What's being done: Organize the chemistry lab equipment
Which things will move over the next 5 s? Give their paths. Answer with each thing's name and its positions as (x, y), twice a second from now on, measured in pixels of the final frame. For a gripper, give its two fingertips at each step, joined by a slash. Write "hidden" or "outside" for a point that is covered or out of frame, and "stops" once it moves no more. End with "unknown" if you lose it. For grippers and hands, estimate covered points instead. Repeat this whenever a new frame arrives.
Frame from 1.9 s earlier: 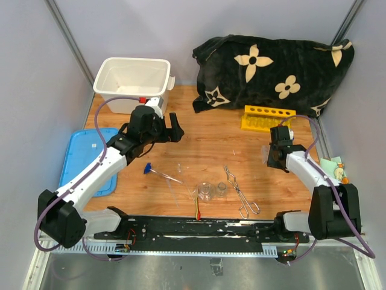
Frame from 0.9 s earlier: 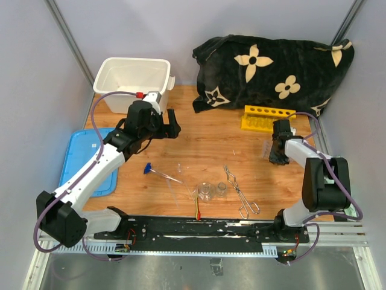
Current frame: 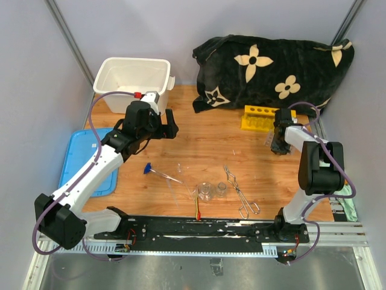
white plastic bin: (133, 85) (133, 85) (133, 85) (133, 85) (133, 85) (133, 85) (133, 85) (140, 96) (166, 107) (179, 120) (184, 125)
robot's left gripper: (157, 127)/(177, 128) (156, 127)/(177, 127) (156, 127)/(177, 127) (158, 128)/(178, 128) (155, 110)/(176, 108) (154, 79)/(174, 75) (157, 89)/(171, 87) (170, 98)/(173, 98) (202, 109)/(205, 109) (214, 132)/(220, 133) (213, 125)/(230, 124)
robot's right gripper: (278, 153)/(281, 154) (286, 159)/(289, 160) (287, 152)/(291, 153) (288, 151)/(292, 152) (283, 141)/(288, 143) (267, 151)/(274, 151) (263, 155)/(270, 155) stops

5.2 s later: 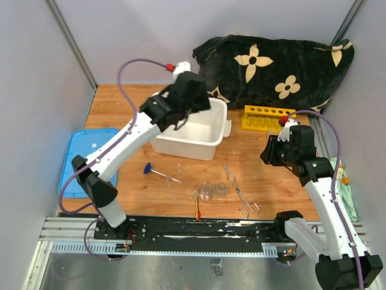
white plastic bin: (185, 126) (185, 126) (185, 126) (185, 126) (185, 126) (185, 126) (188, 126) (195, 126) (199, 125) stops
robot's left gripper: (188, 103)/(206, 100) (152, 99)/(168, 95) (142, 108)/(158, 104) (135, 110)/(152, 104) (143, 108)/(159, 104) (141, 106)/(157, 103) (146, 124)/(160, 121) (156, 128)/(170, 124) (152, 124)/(170, 120) (154, 118)/(170, 115) (158, 126)/(173, 125)
robot's right gripper: (261, 156)/(268, 156) (254, 158)/(260, 157) (245, 164)/(250, 162) (230, 174)/(235, 171) (226, 160)/(231, 157) (231, 127)/(237, 125) (244, 130)/(250, 128) (242, 137)/(248, 135) (235, 150)/(242, 146) (225, 173)/(230, 168) (212, 178)/(217, 174)

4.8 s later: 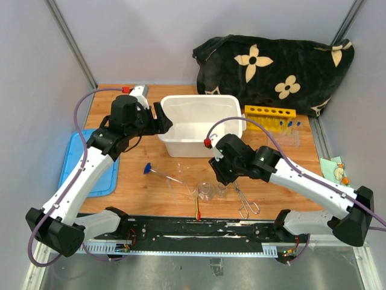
round glass flask: (206, 191) (206, 191) (206, 191) (206, 191) (206, 191) (206, 191) (206, 191) (203, 184) (198, 154) (195, 127) (191, 116)
robot's left gripper: (157, 124)/(172, 123) (158, 127)/(173, 125) (157, 126)/(172, 125) (156, 124)/(171, 122) (155, 124)/(170, 122) (154, 124)/(170, 122) (154, 123)/(170, 122) (153, 123)/(169, 121) (143, 125)/(160, 119) stops
robot's right gripper: (218, 179)/(223, 174) (205, 180)/(210, 175) (204, 187)/(209, 181) (205, 191)/(210, 185) (204, 192)/(208, 185) (204, 191)/(207, 187) (204, 190)/(207, 186) (201, 182)/(204, 178) (194, 153)/(197, 148) (191, 124)/(195, 120) (191, 112)/(195, 109)

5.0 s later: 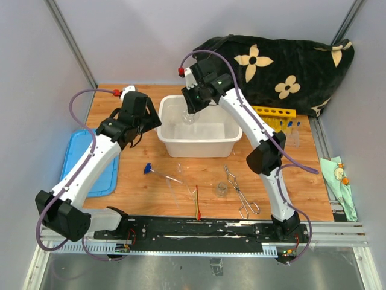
round glass flask: (191, 116) (189, 123) (189, 126) stops
robot's left gripper: (142, 126)/(158, 119) (146, 126)/(162, 120) (146, 125)/(162, 120) (146, 125)/(162, 120) (146, 126)/(162, 121) (146, 126)/(162, 121) (145, 123)/(160, 117) (147, 121)/(163, 116) (151, 123)/(166, 117) (149, 123)/(164, 117) (146, 123)/(162, 117)
robot's right gripper: (189, 112)/(193, 110) (188, 117)/(191, 115) (188, 123)/(192, 121) (188, 124)/(191, 122) (187, 124)/(191, 121) (187, 122)/(193, 119) (193, 107)/(199, 103) (221, 149)/(228, 143) (226, 182)/(232, 176) (222, 185)/(228, 180) (224, 186)/(229, 181)

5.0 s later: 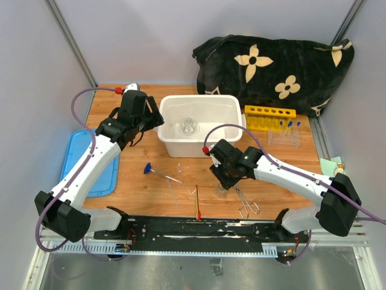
small glass bottle: (221, 190) (222, 190) (222, 187) (206, 148) (202, 119) (203, 113) (202, 119) (202, 125) stops
robot's right gripper: (224, 186)/(229, 181) (224, 187)/(227, 184) (224, 183)/(224, 182) (210, 144)/(211, 144) (205, 110)/(206, 109) (205, 111)/(206, 111) (204, 116)/(205, 116) (205, 118)/(206, 117) (206, 121)/(207, 121) stops

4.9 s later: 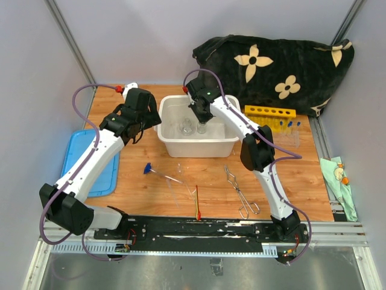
robot's left gripper: (140, 123)/(156, 117) (140, 124)/(157, 117) (140, 124)/(157, 118) (136, 134)/(153, 128) (139, 154)/(153, 150) (139, 168)/(152, 165) (138, 169)/(150, 167) (140, 166)/(149, 165) (143, 166)/(148, 165) (146, 165)/(147, 165) (148, 164)/(148, 164)
robot's right gripper: (205, 122)/(205, 122) (203, 122)/(206, 121) (206, 117)/(209, 115) (214, 106)/(218, 104) (227, 129)/(231, 126) (229, 146)/(233, 143) (229, 150)/(233, 147) stops

